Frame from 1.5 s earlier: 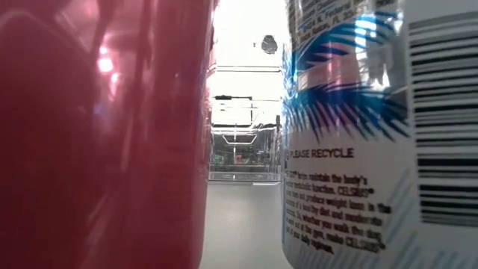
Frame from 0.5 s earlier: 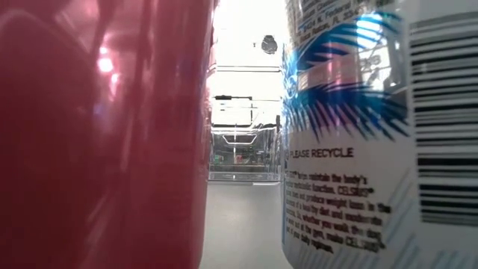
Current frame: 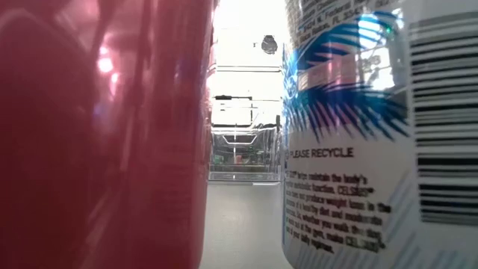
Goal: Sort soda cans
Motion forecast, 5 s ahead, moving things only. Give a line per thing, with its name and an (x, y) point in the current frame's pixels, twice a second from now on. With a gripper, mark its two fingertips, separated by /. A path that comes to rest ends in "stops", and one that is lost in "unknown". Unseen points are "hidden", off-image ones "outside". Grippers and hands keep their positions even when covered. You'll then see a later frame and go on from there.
robot's left gripper: outside outside outside outside outside outside (21, 26)/outside (108, 48)/(119, 26) (130, 89)/(137, 77) (132, 96)/(139, 87) (138, 107)/(144, 99)
robot's right gripper: (325, 29)/(323, 39) (325, 29)/(323, 39) (324, 30)/(322, 39) (324, 30)/(322, 39) (324, 30)/(322, 39) (338, 44)/(335, 53) (337, 44)/(335, 53) (325, 51)/(325, 59) (323, 52)/(324, 60) (318, 56)/(319, 63) (316, 58)/(318, 65)

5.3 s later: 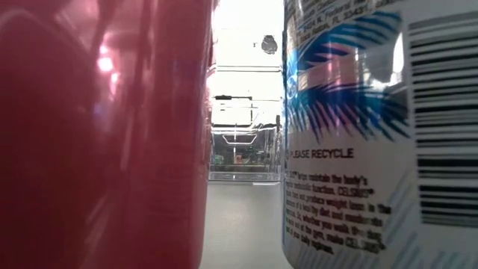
robot's left gripper: (132, 118)/(137, 110) (135, 127)/(141, 120) (135, 128)/(142, 122) (135, 128)/(143, 122) (134, 129)/(145, 122) (134, 129)/(145, 122) (134, 129)/(145, 122) (134, 129)/(145, 122) (147, 114)/(158, 104) (159, 110)/(164, 101) (162, 111)/(166, 105)

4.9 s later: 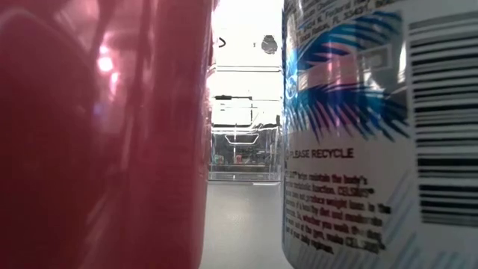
robot's left gripper: (161, 110)/(166, 103) (163, 110)/(168, 103) (155, 102)/(159, 94) (146, 106)/(149, 100) (138, 105)/(139, 99) (129, 126)/(129, 121) (138, 125)/(138, 120) (147, 122)/(148, 117) (154, 119)/(157, 116) (156, 122)/(159, 116) (167, 117)/(171, 111)
robot's right gripper: (316, 57)/(317, 64) (316, 57)/(318, 64) (316, 57)/(318, 64) (315, 56)/(317, 63) (297, 40)/(298, 47) (256, 35)/(258, 40) (197, 74)/(199, 77) (209, 77)/(210, 79) (220, 82)/(221, 83) (243, 86)/(244, 87) (315, 74)/(316, 75)

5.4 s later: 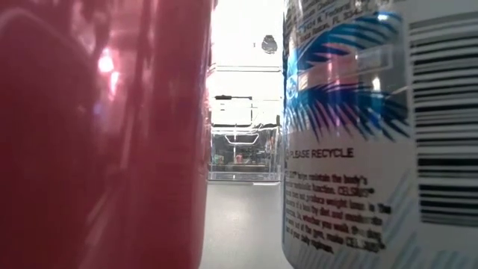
robot's left gripper: (167, 116)/(171, 114) (170, 132)/(174, 131) (171, 133)/(175, 132) (180, 122)/(188, 117) (179, 121)/(193, 112) (177, 123)/(190, 105) (182, 120)/(181, 112) (178, 122)/(173, 117) (181, 137)/(177, 141) (180, 144)/(175, 148) (175, 157)/(165, 163)

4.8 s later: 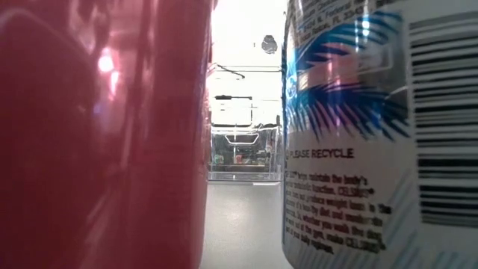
robot's left gripper: (175, 153)/(165, 158) (177, 147)/(174, 150) (187, 97)/(193, 93) (172, 90)/(183, 80) (157, 105)/(169, 95) (146, 118)/(157, 109) (145, 120)/(159, 107) (145, 119)/(159, 107) (149, 108)/(161, 94) (169, 81)/(177, 65) (174, 31)/(179, 4)

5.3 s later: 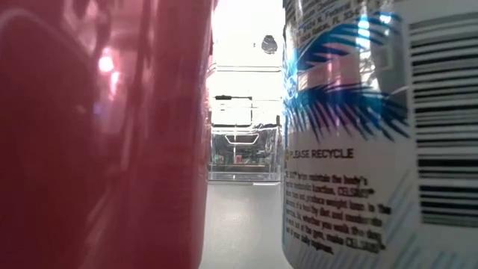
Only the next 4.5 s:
robot's left gripper: (175, 23)/outside (155, 49)/(160, 24) (125, 49)/(138, 15) (76, 68)/(98, 25) (5, 56)/outside outside outside outside outside outside
robot's right gripper: (321, 51)/(321, 53) (299, 34)/(299, 36) outside outside outside outside outside outside outside outside

